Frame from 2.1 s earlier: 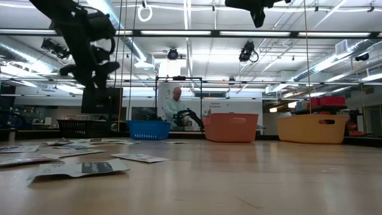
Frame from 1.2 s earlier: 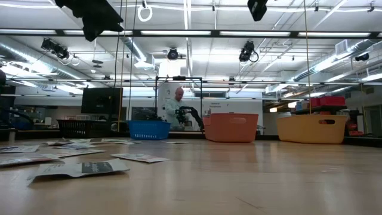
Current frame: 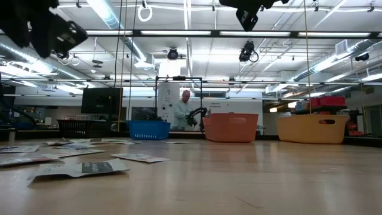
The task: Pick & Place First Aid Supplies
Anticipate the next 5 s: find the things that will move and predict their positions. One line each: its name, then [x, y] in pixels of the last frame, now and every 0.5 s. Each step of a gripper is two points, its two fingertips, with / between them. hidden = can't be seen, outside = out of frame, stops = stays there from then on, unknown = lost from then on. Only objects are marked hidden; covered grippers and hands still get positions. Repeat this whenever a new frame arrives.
small white first aid packet: [18, 149] [18, 149] [18, 149] [25, 148] [31, 147] [32, 147] [32, 147] [32, 147] [39, 133] [48, 116] [69, 94]
robot's left gripper: [45, 56]/[24, 46] [46, 115]/[7, 111] [51, 144]/[17, 147] [50, 152]/[24, 155] [44, 153]/[31, 155] [45, 152]/[32, 154] [45, 150]/[33, 152] [43, 150]/[35, 151] [42, 150]/[35, 151] [33, 143]/[33, 143] [81, 91]/[81, 91]
robot's right gripper: [222, 0]/[222, 1] outside outside outside outside outside outside outside outside outside outside

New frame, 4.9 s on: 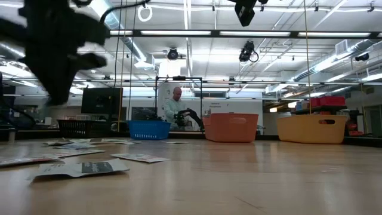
small white first aid packet: [54, 105] [110, 64] [123, 64] [114, 73] [103, 82] [97, 91] [91, 92] [90, 93] [91, 95] hidden hidden
robot's left gripper: [61, 108]/[61, 108] [118, 66]/[118, 66] [124, 64]/[124, 64] [111, 72]/[111, 72] [104, 80]/[104, 80] [96, 91]/[96, 91] [87, 91]/[88, 91] [85, 88]/[88, 89] [83, 86]/[92, 92] [87, 83]/[96, 87] [106, 61]/[114, 58]
robot's right gripper: outside outside outside outside outside [214, 17]/[214, 17] [216, 27]/[216, 27] stops

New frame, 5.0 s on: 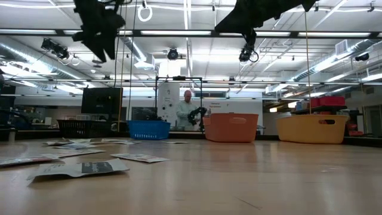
robot's left gripper: [105, 63]/[113, 61] [113, 48]/[117, 41] [122, 51]/[118, 40] [82, 60]/[59, 42] [95, 58]/[79, 42] [96, 101]/[100, 95] [97, 126]/[105, 123] [106, 125]/[112, 121] [107, 115]/[112, 110] [94, 107]/[112, 104] [94, 130]/[114, 131]
robot's right gripper: [216, 29]/[216, 30] [216, 28]/[216, 29] [218, 18]/[218, 19] [222, 11]/[222, 12] [225, 12]/[225, 13] [223, 15]/[223, 16] stops

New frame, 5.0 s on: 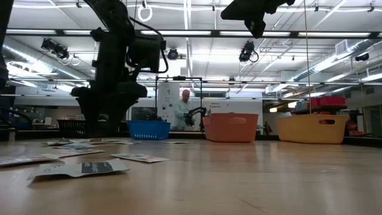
creased white first aid packet: [90, 142] [90, 142] [89, 142] [87, 141] [84, 140] [80, 139] [79, 138] [79, 136] [90, 122] [145, 77] [184, 21]
robot's left gripper: [93, 131]/[114, 132] [91, 143]/[111, 146] [93, 143]/[109, 145] [93, 143]/[103, 145] [88, 143]/[94, 144] [83, 140]/[88, 141] [83, 140]/[86, 140] [82, 139]/[83, 139] [88, 125]/[88, 125] [147, 78]/[147, 78] [184, 23]/[184, 23]
robot's right gripper: [223, 15]/[223, 17] [223, 16]/[223, 17] [223, 16]/[223, 17] [223, 16]/[223, 17] [223, 16]/[223, 17] [223, 16]/[223, 17] [223, 16]/[223, 17] [223, 15]/[223, 16] [223, 15]/[223, 16] [219, 9]/[219, 10] outside

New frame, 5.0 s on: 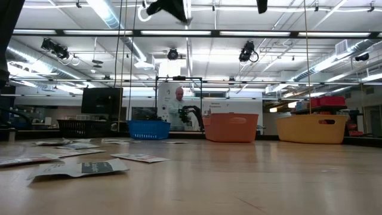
creased white first aid packet: [184, 21] hidden hidden hidden hidden hidden hidden hidden hidden hidden [225, 8]
robot's left gripper: [184, 23]/[184, 23] outside outside outside outside outside outside outside outside outside [172, 2]/outside
robot's right gripper: outside outside outside/[226, 0] outside outside/[225, 5] outside/[224, 2] outside outside outside outside [226, 15]/[226, 15]

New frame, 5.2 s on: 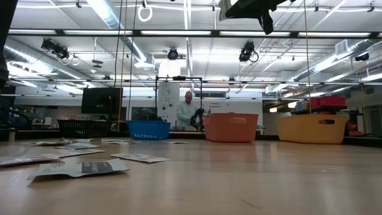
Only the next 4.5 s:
creased white first aid packet: [225, 8] [225, 8] [224, 8] [225, 8] [227, 11] [236, 28] [256, 55] [284, 78] [296, 82] [304, 101]
robot's left gripper: [173, 1]/outside outside outside outside outside outside outside stops
robot's right gripper: [226, 16]/[226, 16] [226, 16]/[226, 16] [226, 15]/[226, 15] [225, 14]/[225, 14] [227, 17]/[227, 18] [237, 33]/[237, 33] [256, 62]/[256, 62] [286, 83]/[286, 83] [300, 86]/[300, 86] [307, 105]/[308, 105]

